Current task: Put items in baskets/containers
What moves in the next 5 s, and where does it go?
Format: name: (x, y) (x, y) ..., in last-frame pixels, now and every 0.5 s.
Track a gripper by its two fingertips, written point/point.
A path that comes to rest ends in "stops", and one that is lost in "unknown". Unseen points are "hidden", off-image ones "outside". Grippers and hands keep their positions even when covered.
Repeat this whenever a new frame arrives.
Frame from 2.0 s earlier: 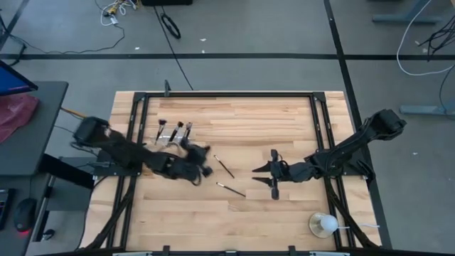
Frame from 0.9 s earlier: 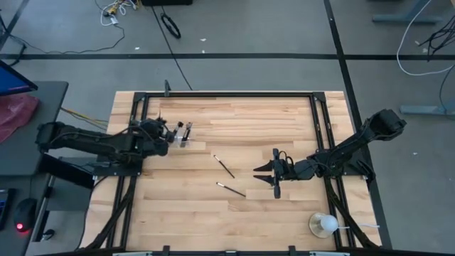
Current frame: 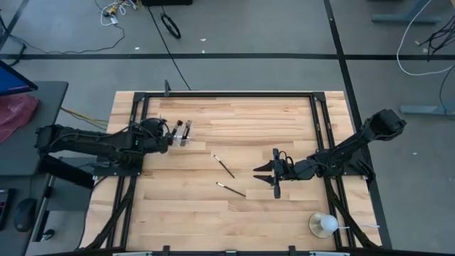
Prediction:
thin black makeup brush: (224, 166) (224, 166) (224, 166) (224, 166) (224, 165) (225, 163) (226, 161) (244, 155) (253, 163) (259, 175) (260, 177)
robot's left gripper: (161, 124)/(163, 125) (161, 127)/(165, 129) (167, 120)/(172, 123) (198, 140)/(200, 143) (204, 148)/(206, 150) (204, 149)/(206, 151) (205, 150)/(206, 151) (205, 153)/(206, 154) (222, 168)/(223, 170) (253, 173)/(253, 181) (253, 174)/(253, 185)
robot's right gripper: (254, 176)/(254, 170) (254, 176)/(254, 170) (254, 176)/(254, 170) (252, 174)/(252, 168) (229, 167)/(231, 158) (223, 166)/(224, 159) (228, 160)/(228, 159) (238, 155)/(238, 155) (250, 160)/(250, 159) (254, 176)/(254, 176) (255, 179)/(255, 178)

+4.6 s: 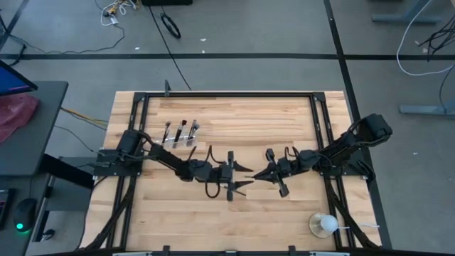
thin black makeup brush: (260, 177) (260, 177) (249, 171) (234, 161) hidden hidden hidden (191, 132) stops
robot's left gripper: (254, 172)/(254, 182) (253, 174)/(253, 183) (253, 176)/(253, 177) (210, 142)/(211, 143) (192, 127)/(193, 128) (191, 128)/(193, 130) (192, 127)/(199, 133) (209, 148)/(214, 155) (215, 174)/(220, 181) (207, 195)/(211, 202) (209, 200)/(214, 207)
robot's right gripper: (255, 177)/(254, 177) (255, 179)/(255, 178) (255, 179)/(254, 177) (255, 181)/(253, 175) (255, 181)/(253, 176) (255, 182)/(253, 176) (255, 182)/(253, 176) (255, 186)/(253, 180) (241, 196)/(240, 189) (233, 196)/(234, 187) (238, 192)/(238, 191)

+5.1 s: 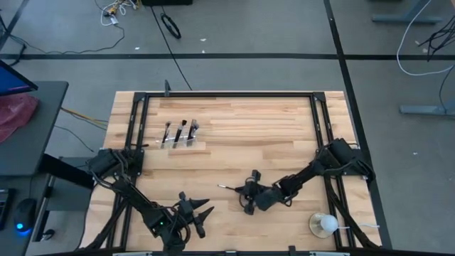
clear plastic brush holder: (176, 142) (176, 142) (176, 142) (176, 142) (176, 142) (176, 142) (176, 140) (174, 136) (173, 133) stops
thick black makeup brush: (180, 134) (180, 134) (180, 134) (180, 134) (180, 134) (180, 134) (179, 132) (177, 127) (176, 124) stops
grey-tipped makeup brush: (193, 134) (193, 134) (193, 134) (193, 134) (193, 134) (193, 134) (192, 132) (190, 125) (188, 121) stops
thin black makeup brush: (191, 132) (191, 132) (191, 132) (191, 132) (191, 132) (191, 132) (190, 130) (188, 123) (186, 119) stops
thin black makeup brush: (232, 188) (245, 202) (258, 216) (263, 222) (251, 214) (227, 187) (220, 168) hidden hidden (187, 119) (187, 119)
robot's left gripper: (210, 200)/(214, 207) (228, 207)/(232, 215) (260, 221)/(261, 232) (262, 219)/(264, 229) (259, 218)/(260, 219) (229, 190)/(229, 191) (229, 177)/(230, 178) (203, 141)/(203, 142) (184, 130)/(185, 130) (166, 130)/(167, 131) (164, 130)/(165, 131)
robot's right gripper: (240, 191)/(240, 191) (255, 206)/(255, 206) (267, 221)/(267, 221) (267, 223)/(267, 223) (266, 223)/(266, 220) (266, 223)/(265, 219) (266, 223)/(265, 219) (256, 208)/(256, 204) (242, 173)/(243, 170) (236, 172)/(237, 168) (238, 179)/(238, 176)

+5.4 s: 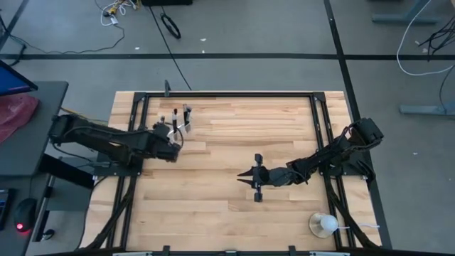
clear plastic brush holder: (172, 133) (173, 134) (173, 134) (174, 134) (177, 134) (179, 134) (181, 136) stops
flat black makeup brush: (161, 130) (161, 131) (162, 131) (164, 132) hidden hidden hidden hidden hidden hidden (172, 130)
grey-tipped makeup brush: (188, 119) (187, 120) (187, 120) (186, 119) hidden hidden hidden hidden (198, 135) stops
thin black makeup brush: (186, 117) (185, 118) (185, 118) (185, 118) hidden hidden hidden hidden hidden hidden (198, 129)
thin black makeup brush: (187, 119) (186, 119) (186, 119) (186, 119) hidden hidden hidden hidden hidden hidden (199, 129)
robot's left gripper: (165, 134)/(166, 135) (159, 133)/(161, 133) (156, 125)/(164, 127) (182, 121)/(188, 125) (183, 119)/(191, 123) (188, 121)/(194, 125) (194, 132)/(199, 137) (198, 141)/(201, 148) (197, 137)/(201, 144) (199, 149)/(199, 150) (201, 139)/(201, 140)

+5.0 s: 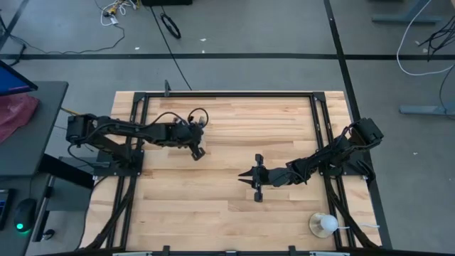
robot's left gripper: (201, 139)/(201, 140) (211, 148)/(212, 148) (219, 149)/(220, 150) (220, 149)/(220, 150) (220, 149)/(220, 150) (223, 149)/(223, 149) (204, 146)/(204, 146) (179, 145)/(179, 145) (178, 150)/(178, 151) stops
robot's right gripper: (239, 179)/(239, 176) (250, 168)/(250, 167) (277, 153)/(277, 153) (283, 151)/(283, 151) stops

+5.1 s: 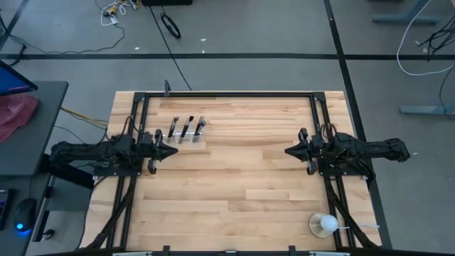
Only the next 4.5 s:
robot's right gripper: (285, 152)/(285, 151) (284, 145)/(284, 144) (284, 141)/(284, 140) stops

